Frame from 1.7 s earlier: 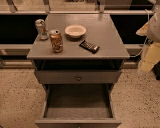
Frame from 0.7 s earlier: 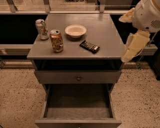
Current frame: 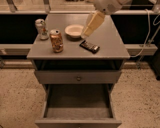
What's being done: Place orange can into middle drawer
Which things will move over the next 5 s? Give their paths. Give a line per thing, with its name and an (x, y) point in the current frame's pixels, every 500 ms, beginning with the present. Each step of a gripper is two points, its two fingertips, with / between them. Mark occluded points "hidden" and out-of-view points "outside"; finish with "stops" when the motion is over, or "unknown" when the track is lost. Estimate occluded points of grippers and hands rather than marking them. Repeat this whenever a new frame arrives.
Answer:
orange can: (56, 41) (56, 41) (56, 41) (56, 41) (56, 41) (56, 41) (56, 41) (56, 41) (56, 41) (55, 41) (55, 45)
robot gripper: (83, 37)/(83, 0) (82, 37)/(83, 0) (76, 38)/(80, 3) (66, 40)/(75, 9) (58, 40)/(71, 14) (52, 42)/(65, 19) (49, 44)/(62, 23) (48, 44)/(59, 26) (47, 41)/(55, 28) (46, 39)/(51, 29) (45, 45)/(50, 32)

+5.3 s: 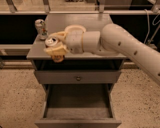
orange can: (55, 50) (58, 65) (68, 71) (70, 74) (71, 78) (74, 83) (79, 92) (83, 100) (86, 105) (89, 106) (93, 108)
robot gripper: (44, 50)/(49, 36) (48, 67)/(53, 52) (59, 73)/(64, 59) (61, 78)/(65, 64) (64, 83)/(65, 69) (67, 89)/(68, 75) (72, 97)/(74, 84) (77, 105)/(78, 93) (80, 110)/(82, 97) (84, 110)/(85, 99) (88, 112)/(89, 101)

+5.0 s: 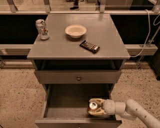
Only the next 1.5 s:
orange can: (93, 108) (95, 110) stops
robot gripper: (88, 112)/(89, 101) (91, 114)/(92, 103) (92, 115)/(92, 104) (92, 115)/(92, 102)

